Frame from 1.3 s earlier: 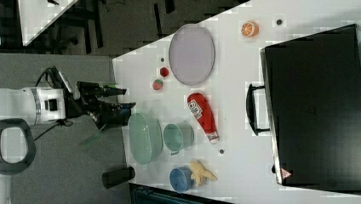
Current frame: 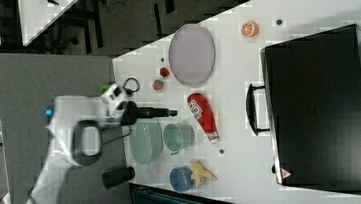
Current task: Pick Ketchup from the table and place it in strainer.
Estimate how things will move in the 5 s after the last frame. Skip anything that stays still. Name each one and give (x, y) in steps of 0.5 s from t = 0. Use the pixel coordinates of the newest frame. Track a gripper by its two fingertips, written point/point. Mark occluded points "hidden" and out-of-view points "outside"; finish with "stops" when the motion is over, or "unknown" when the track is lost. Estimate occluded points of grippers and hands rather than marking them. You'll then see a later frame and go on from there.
red ketchup bottle: (203, 116) (203, 116) (203, 116) (203, 117) (193, 116) (174, 114) (141, 118) (119, 131) (123, 136) (135, 138) (146, 137)
black two-finger gripper: (177, 113)/(167, 112) (188, 109)/(174, 114) (200, 109)/(183, 116) (211, 114)/(196, 118) (204, 114)/(188, 118) (186, 112)/(169, 116) (153, 116)/(136, 121) (130, 130)/(115, 132) (133, 136)/(120, 137) (137, 136)/(124, 137) (135, 130)/(122, 133)

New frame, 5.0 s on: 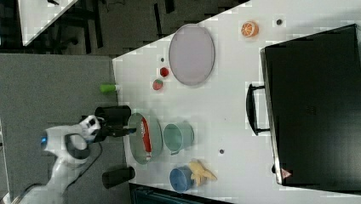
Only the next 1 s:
black two-finger gripper: (136, 130)/(123, 134) (120, 125)/(112, 114) (108, 121)/(103, 99)

